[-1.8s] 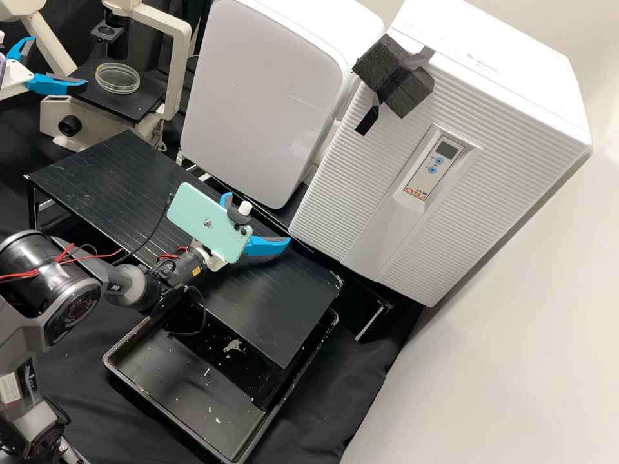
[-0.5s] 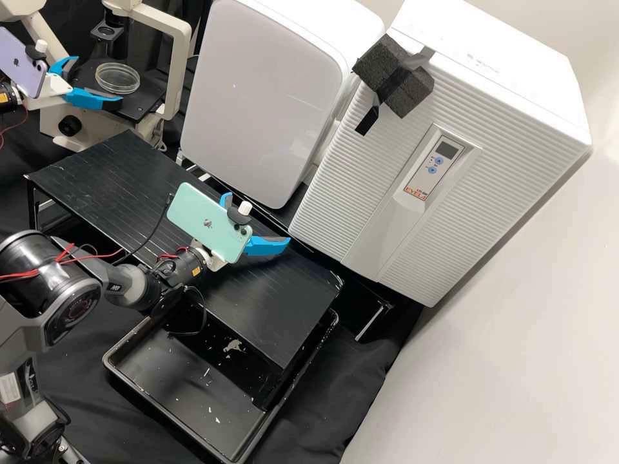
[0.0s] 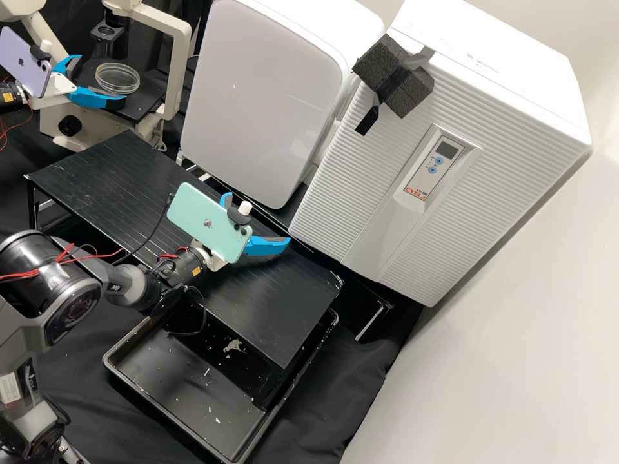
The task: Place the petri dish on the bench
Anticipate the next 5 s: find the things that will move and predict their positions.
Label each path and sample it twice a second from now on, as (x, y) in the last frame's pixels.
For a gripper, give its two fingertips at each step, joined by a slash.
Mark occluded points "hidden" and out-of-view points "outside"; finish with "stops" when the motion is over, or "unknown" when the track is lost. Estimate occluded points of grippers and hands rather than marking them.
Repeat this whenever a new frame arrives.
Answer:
clear petri dish lid: (117, 77) (117, 77) (117, 77) (117, 77) (117, 77) (117, 79) (116, 86) (115, 92) (116, 96) (118, 99) (120, 104)
clear petri dish base: (117, 80) (117, 80) (117, 80) (117, 80) (117, 80) (117, 82) (116, 88) (115, 95) (117, 110) (120, 127) (122, 137)
left gripper: (126, 98)/(81, 56) (137, 94)/(93, 54) (141, 92)/(96, 51) (141, 92)/(97, 51) (139, 88)/(102, 53) (137, 86)/(105, 56) (135, 92)/(106, 63) (133, 97)/(106, 70) (133, 103)/(109, 73) (133, 108)/(111, 75) (134, 115)/(114, 80)

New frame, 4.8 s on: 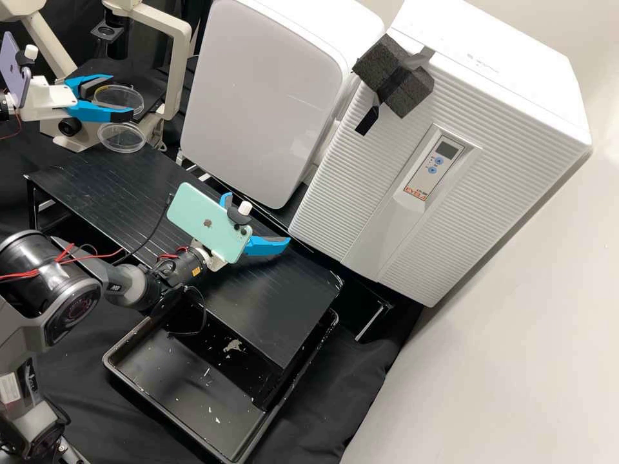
clear petri dish lid: (119, 101) (120, 109) (122, 118) (122, 124) (119, 123) (121, 129) (122, 130) stops
left gripper: (133, 111)/(113, 76) (136, 121)/(115, 86) (138, 131)/(118, 95) (138, 136)/(118, 100) (136, 135)/(116, 99) (137, 141)/(118, 105) stops

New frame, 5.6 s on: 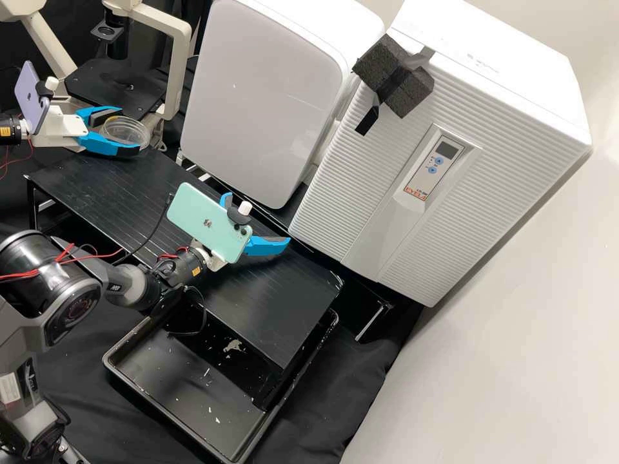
left gripper: (139, 146)/(122, 108) (138, 144)/(116, 104) (137, 143)/(111, 99) (135, 141)/(105, 95) (133, 152)/(104, 103) (132, 149)/(103, 101) (134, 148)/(103, 102) (135, 153)/(106, 108) (136, 158)/(109, 114) (138, 155)/(114, 116) (141, 149)/(118, 116)

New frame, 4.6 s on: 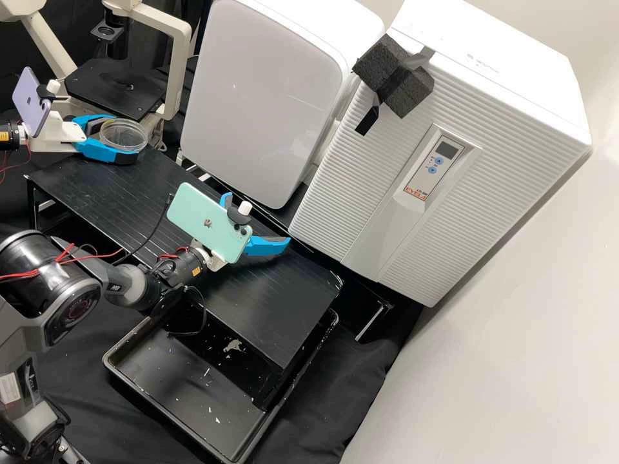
clear petri dish lid: (123, 134) (125, 133) (124, 137) (132, 165) (160, 191) (171, 203) (180, 213) (183, 215) (183, 215) (182, 216) (181, 221)
clear petri dish base: (123, 137) (125, 136) (124, 140) (132, 168) (160, 194) (171, 206) (180, 216) (183, 218) (183, 218) (182, 218) (181, 224)
left gripper: (138, 153)/(115, 117) (142, 148)/(119, 116) (138, 154)/(119, 119) (137, 187)/(135, 145) (161, 210)/(170, 174) (174, 224)/(184, 186) (184, 235)/(196, 196) (186, 238)/(199, 197) (186, 237)/(199, 195) (182, 233)/(196, 191) (165, 238)/(186, 188)

